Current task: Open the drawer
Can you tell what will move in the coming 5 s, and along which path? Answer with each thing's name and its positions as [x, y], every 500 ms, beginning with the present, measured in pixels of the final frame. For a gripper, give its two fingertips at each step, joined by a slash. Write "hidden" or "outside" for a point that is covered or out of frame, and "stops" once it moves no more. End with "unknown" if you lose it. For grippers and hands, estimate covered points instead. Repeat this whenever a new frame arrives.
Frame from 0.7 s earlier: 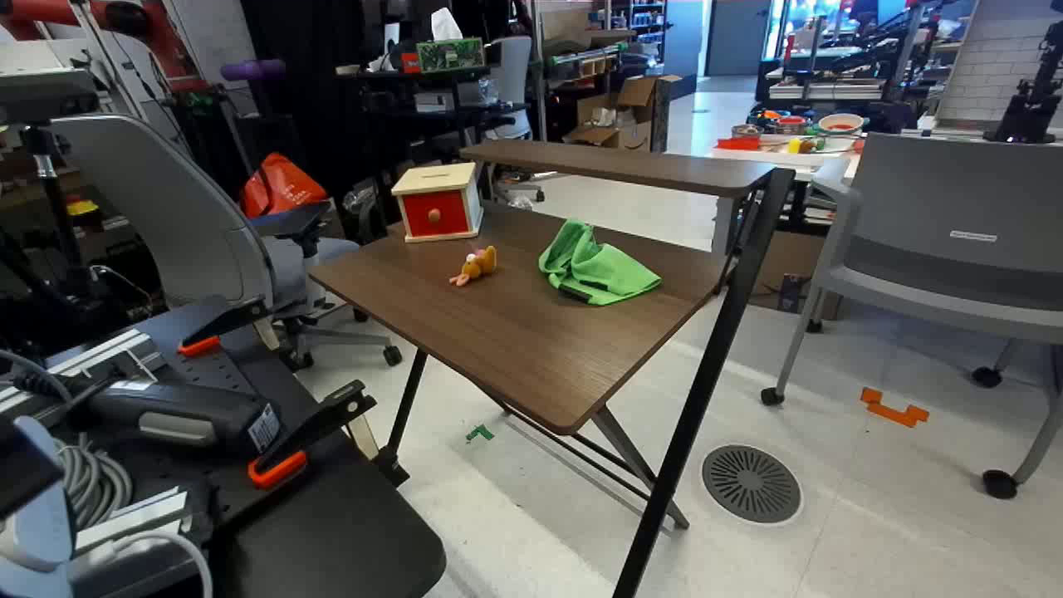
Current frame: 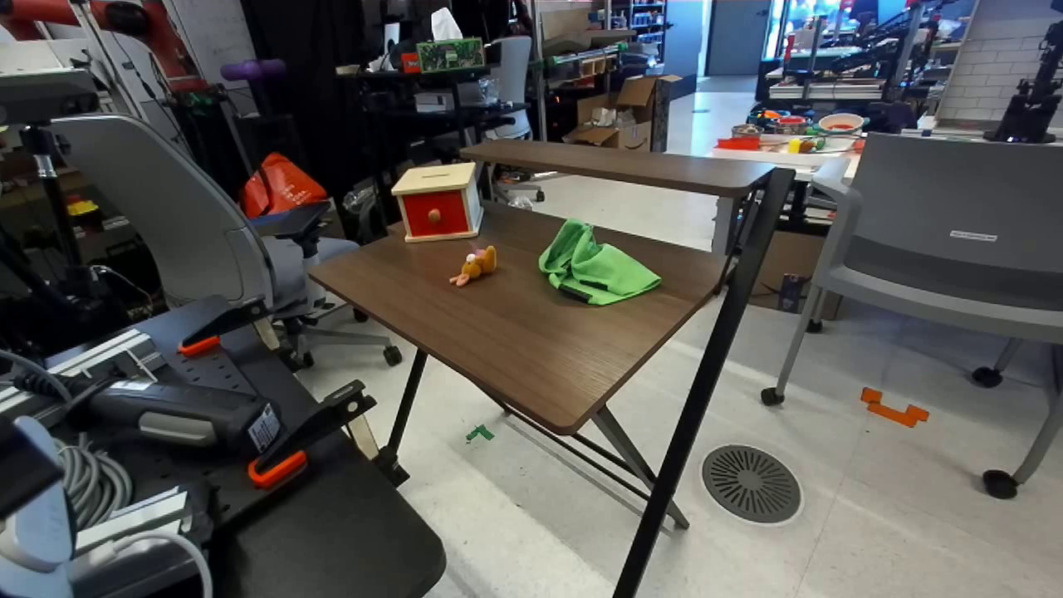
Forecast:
robot gripper: outside outside [362, 176]/[423, 176] [373, 190]/[435, 190] [386, 207]/[449, 206] [400, 223]/[461, 221] [416, 223]/[445, 221] [424, 223]/[441, 221] [428, 223]/[438, 222] stops

